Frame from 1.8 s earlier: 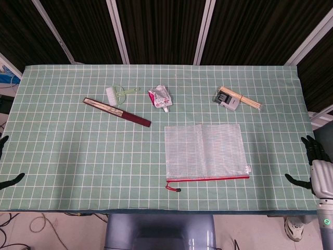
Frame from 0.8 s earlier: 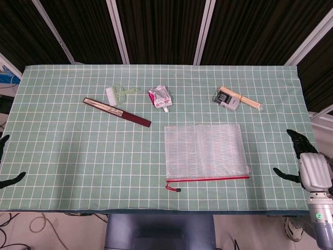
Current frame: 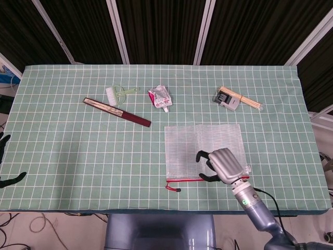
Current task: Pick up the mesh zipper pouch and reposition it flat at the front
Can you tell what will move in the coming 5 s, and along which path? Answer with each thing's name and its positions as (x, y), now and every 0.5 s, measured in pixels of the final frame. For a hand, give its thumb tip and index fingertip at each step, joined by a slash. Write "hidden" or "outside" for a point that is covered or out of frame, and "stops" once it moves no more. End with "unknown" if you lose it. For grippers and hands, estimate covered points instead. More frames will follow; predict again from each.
left robot hand: (27, 173)/(10, 135) (27, 173)/(11, 135) (27, 173)/(11, 135) (27, 173)/(12, 135) (28, 172)/(12, 135) (28, 172)/(13, 135) (28, 172)/(13, 135) (28, 172)/(14, 135) (43, 164)/(35, 126) (80, 144)/(84, 118) (122, 140)/(131, 124)
right robot hand: (199, 174)/(197, 161) (183, 184)/(182, 175) (177, 189)/(178, 183) (177, 190)/(178, 186) (176, 192)/(175, 188) (174, 192)/(174, 188) (175, 190)/(175, 186) (175, 185)/(175, 182) (176, 168)/(175, 165) (171, 156)/(171, 153) (167, 151)/(167, 148)

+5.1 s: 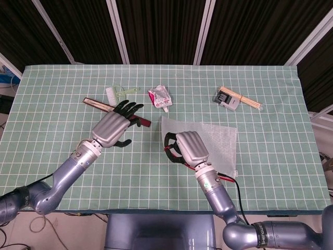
mesh pouch with red zipper: (202, 147) (202, 148) (203, 148) (203, 148) (203, 148) (203, 148) (201, 146) (200, 145) (193, 140) (188, 132) (182, 129)
left robot hand: (131, 141)/(139, 126) (153, 150)/(161, 140) (163, 149)/(168, 139) (167, 151)/(172, 141) (168, 150)/(172, 141) (168, 148)/(171, 142) (171, 144)/(172, 141) (174, 141)/(175, 139) (173, 136)/(174, 133) (172, 129)/(173, 126) (159, 120)/(161, 117)
right robot hand: (166, 150)/(166, 147) (170, 147)/(169, 144) (171, 147)/(170, 143) (172, 147)/(171, 144) (172, 147)/(171, 144) (173, 147)/(172, 143) (180, 147)/(180, 144) (184, 148)/(184, 145) (186, 149)/(186, 146) (196, 147)/(196, 144) (211, 139)/(211, 136)

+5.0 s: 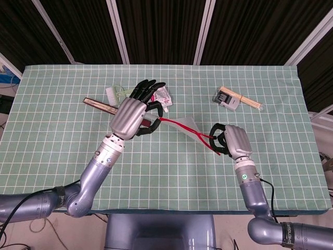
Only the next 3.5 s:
mesh pouch with red zipper: (182, 129) (181, 122) (178, 118) (175, 119) (174, 127) (168, 162) (167, 178) (169, 180)
left robot hand: (159, 120)/(161, 117) (144, 114)/(146, 111) (132, 108)/(134, 105) (128, 108)/(129, 104) (128, 114)/(128, 104) (119, 122)/(120, 99) (99, 132)/(98, 102) (59, 154)/(52, 119)
right robot hand: (211, 139)/(211, 136) (230, 130)/(230, 127) (242, 125)/(242, 122) (246, 124)/(246, 121) (246, 126)/(248, 119) (239, 136)/(251, 107) (239, 146)/(253, 108) (254, 159)/(263, 121)

